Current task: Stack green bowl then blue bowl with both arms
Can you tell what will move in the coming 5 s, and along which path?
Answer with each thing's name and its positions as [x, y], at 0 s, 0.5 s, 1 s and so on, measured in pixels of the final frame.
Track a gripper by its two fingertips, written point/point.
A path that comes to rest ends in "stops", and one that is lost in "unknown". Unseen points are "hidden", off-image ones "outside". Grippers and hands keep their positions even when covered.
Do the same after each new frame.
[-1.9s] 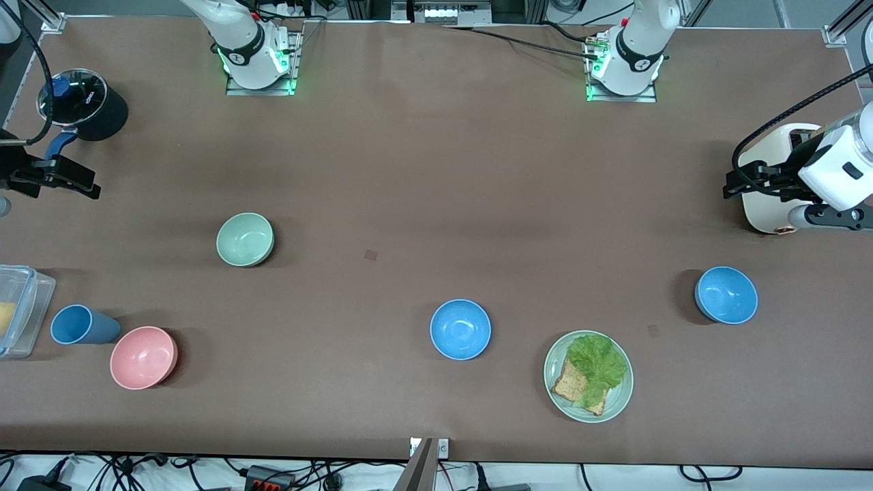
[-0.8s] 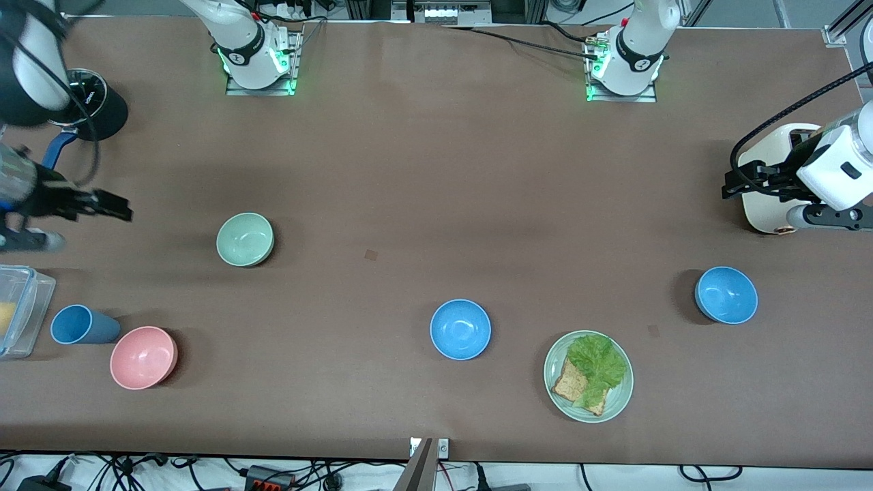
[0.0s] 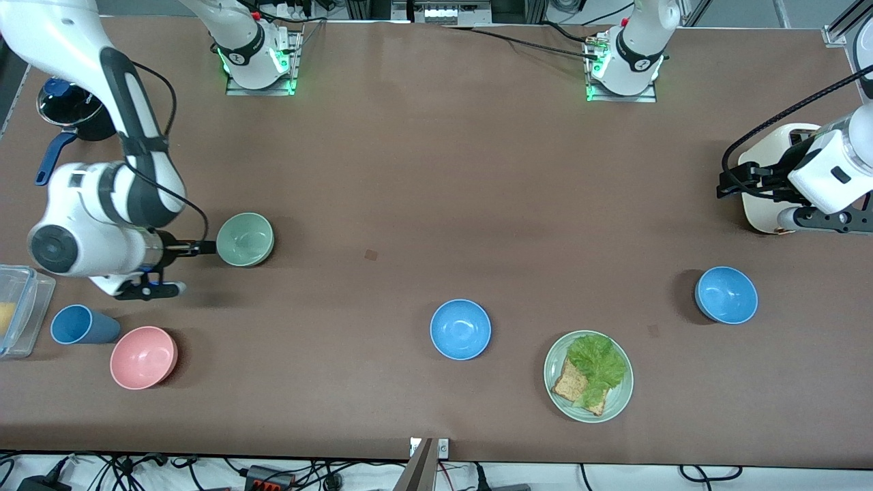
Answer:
green bowl: [245, 240] [245, 240] [249, 240] [276, 240] [344, 232] [411, 224] [441, 221] stops
blue bowl: [726, 295] [726, 295] [726, 295] [726, 295] [726, 295] [726, 295] [726, 295] [726, 295] [723, 295] [712, 292] [685, 277]
robot's left gripper: [720, 194]/[771, 197] [718, 194]/[770, 198] [716, 198]/[766, 201] [711, 200]/[760, 204] [713, 214]/[761, 215] [740, 265]/[781, 267] [744, 294]/[782, 297] [740, 299]/[774, 305] [735, 298]/[753, 301] [733, 298]/[735, 298] [705, 287]/[707, 287]
robot's right gripper: [174, 249]/[212, 248] [200, 248]/[230, 246] [215, 243]/[224, 242] [243, 246]/[244, 246] [351, 230]/[352, 229] [409, 218]/[410, 218] [408, 220]/[417, 220] [364, 234]/[401, 235] [235, 243]/[278, 255] [147, 245]/[191, 259] [95, 237]/[138, 250]

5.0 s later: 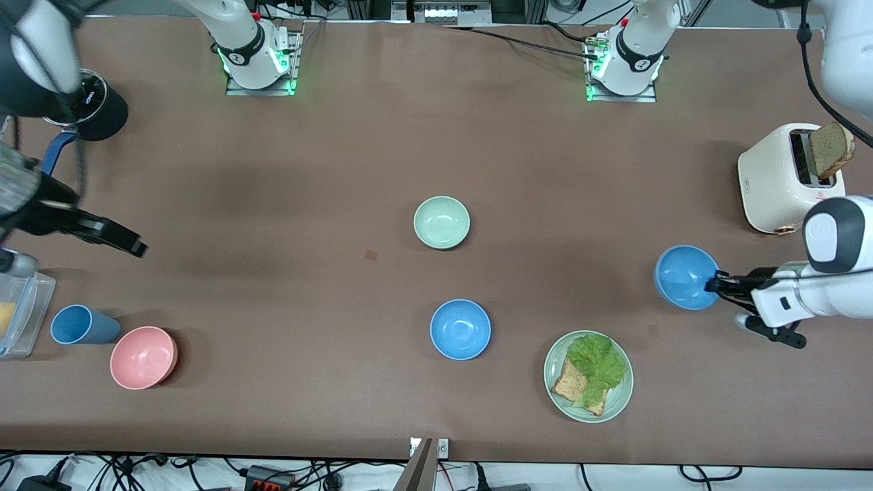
blue bowl: [686, 277] [585, 252] [486, 232] [465, 222] [449, 214] [440, 210] [440, 216] stops
robot's left gripper: [706, 287]/[707, 288] [607, 258]/[609, 259] [507, 231]/[509, 231] [468, 205]/[469, 205] [471, 211]/[473, 211] [465, 211]/[467, 211] [462, 217]/[469, 217] [469, 225]/[490, 222] [525, 253]/[561, 251] [614, 270]/[657, 276] [729, 251]/[779, 256]
robot's right gripper: [96, 238]/[139, 250] [33, 210]/[88, 215] [43, 191]/[97, 196] [63, 194]/[114, 198] [60, 196]/[112, 199] [58, 194]/[110, 197] [60, 193]/[113, 193] stops

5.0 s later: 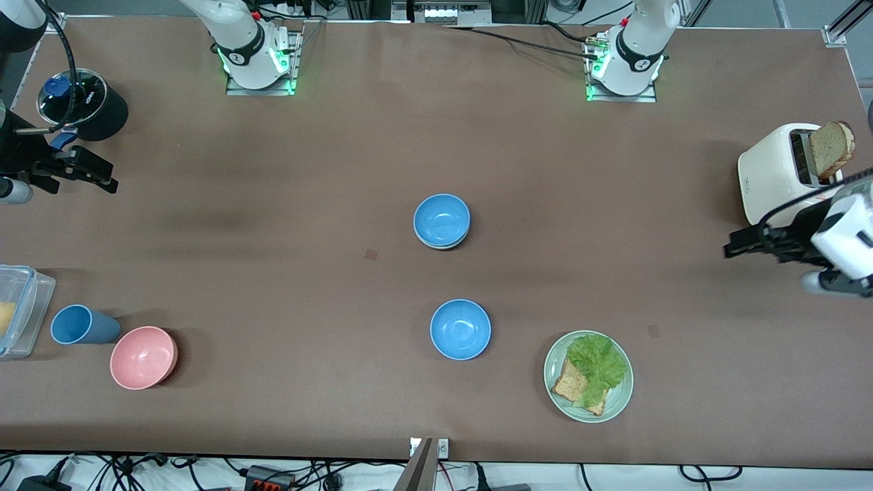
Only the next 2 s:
robot's left gripper: [728, 252]/[778, 256] [729, 225]/[783, 229] [721, 226]/[774, 231] [715, 217]/[767, 221] [712, 214]/[764, 218]

